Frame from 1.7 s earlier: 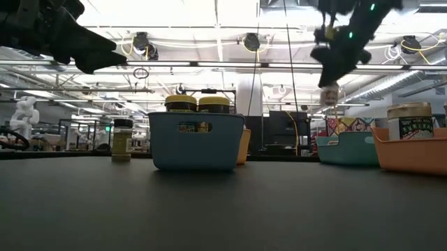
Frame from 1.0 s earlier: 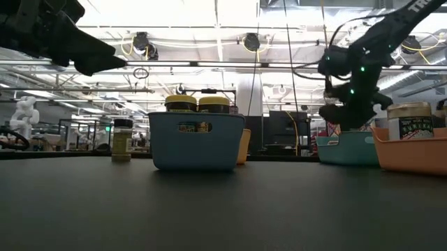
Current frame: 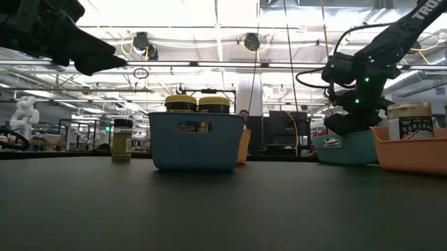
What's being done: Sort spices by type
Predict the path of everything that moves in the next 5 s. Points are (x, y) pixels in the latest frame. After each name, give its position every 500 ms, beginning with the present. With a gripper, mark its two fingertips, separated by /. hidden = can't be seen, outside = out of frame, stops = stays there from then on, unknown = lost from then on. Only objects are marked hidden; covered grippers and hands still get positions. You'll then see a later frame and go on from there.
left gripper: (127, 63)/(116, 49) (127, 62)/(116, 46) (127, 60)/(117, 42) (127, 59)/(117, 40) outside outside outside outside outside outside outside
right gripper: (332, 137)/(344, 142) (323, 131)/(334, 135) (313, 126)/(325, 128) (300, 113)/(312, 116) (278, 70)/(286, 80) (256, 26)/(259, 44) (219, 0)/(221, 6) outside outside outside outside

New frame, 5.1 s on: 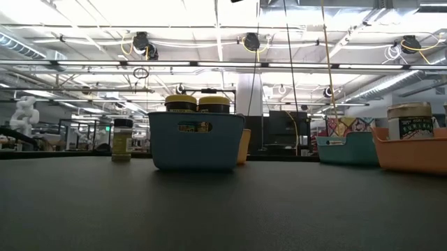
glass saffron jar with orange label: hidden hidden hidden hidden hidden hidden (68, 95) (88, 94) (132, 90) (200, 111) (237, 134)
left gripper: outside outside outside outside outside outside (52, 100)/(94, 106) (77, 98)/(112, 104) (129, 87)/(149, 86) (206, 110)/(208, 102) (248, 126)/(238, 120)
right gripper: outside outside outside outside outside outside (168, 15)/(176, 29) (212, 25)/(215, 37) (264, 14)/(259, 29) (277, 1)/(270, 13) (276, 0)/(269, 8)

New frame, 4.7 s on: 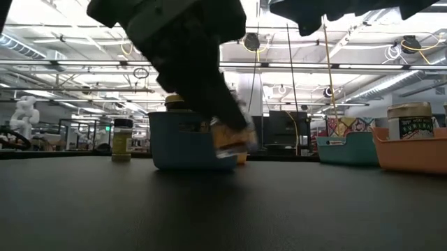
glass saffron jar with orange label: (231, 127) (240, 139) (249, 151) (249, 151) (249, 151) (249, 151) (249, 151) (249, 151) (270, 137) (289, 69) (321, 87)
left gripper: (242, 130)/(235, 121) (251, 123)/(240, 119) (260, 117)/(244, 116) (222, 64)/(218, 42) (168, 36)/(161, 20) (156, 31)/(148, 14) (143, 26)/(135, 8) (141, 29)/(132, 13) stops
right gripper: (276, 0)/(269, 7) (276, 0)/(269, 9) (276, 0)/(269, 12) (274, 4)/(265, 13) (267, 27)/(245, 50) (259, 75)/(245, 96) (250, 124)/(246, 142) (243, 137)/(241, 150) (260, 127)/(257, 134) (285, 63)/(277, 66) (318, 86)/(311, 90)

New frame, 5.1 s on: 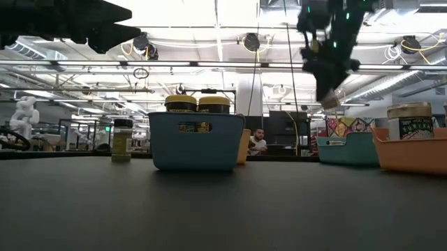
left gripper: (141, 31)/(132, 15) (141, 33)/(132, 17) (141, 35)/(131, 19) (141, 37)/(131, 21) (141, 37)/(131, 21) (141, 38)/(131, 22) (141, 39)/(131, 23) (141, 39)/(131, 24) (141, 35)/(130, 16) (141, 30)/(129, 8) (140, 27)/(129, 5)
right gripper: (325, 96)/(318, 100) (329, 113)/(328, 118) (333, 131)/(338, 135) (334, 142)/(344, 145) (333, 141)/(344, 145) (331, 140)/(344, 145) (318, 118)/(331, 120) (294, 73)/(303, 81) (301, 20)/(305, 33) outside outside

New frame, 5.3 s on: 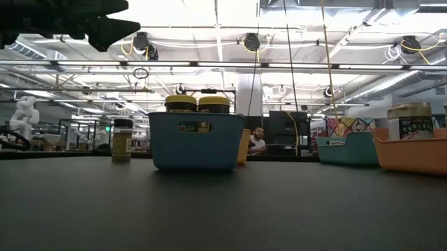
spice bottle with blue and green label: hidden hidden hidden hidden (400, 40) (280, 49) (238, 90) hidden hidden hidden hidden
left gripper: (140, 26)/(129, 5) (140, 26)/(129, 5) (140, 26)/(129, 5) (140, 26)/(129, 5) (140, 26)/(129, 5) (140, 25)/(129, 6) (142, 55)/(133, 45) (148, 73)/(141, 70) (154, 64)/(149, 62) (158, 56)/(153, 53) (158, 56)/(153, 53)
right gripper: outside outside outside outside outside (256, 40)/(249, 38) (242, 80)/(237, 80) (240, 114)/(236, 115) (242, 124)/(239, 126) (244, 125)/(241, 127) (245, 125)/(242, 128)

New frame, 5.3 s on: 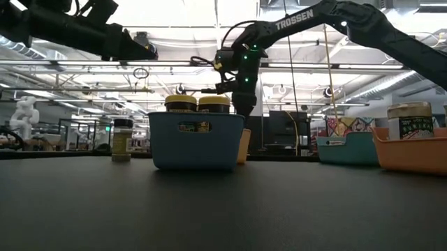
yellow-green spice bottle with black cap: (122, 140) (122, 140) (122, 140) (122, 140) (122, 140) (122, 140) (122, 140) (123, 140) (127, 138) (148, 106) (167, 76)
left gripper: (158, 56)/(153, 53) (155, 60)/(150, 56) (142, 77)/(136, 73) (132, 89)/(120, 88) (129, 99)/(115, 97) (130, 116)/(114, 113) (132, 136)/(116, 130) (136, 144)/(121, 138) (140, 141)/(127, 136) (158, 106)/(147, 103) (175, 73)/(165, 71)
right gripper: (244, 125)/(240, 128) (229, 104)/(226, 106) (205, 87)/(200, 90) (182, 73)/(177, 73) (180, 70)/(174, 70) (179, 69)/(173, 68) (179, 70)/(174, 69) (180, 70)/(175, 70) (189, 72)/(184, 72) (211, 71)/(215, 74) (227, 69)/(241, 75)

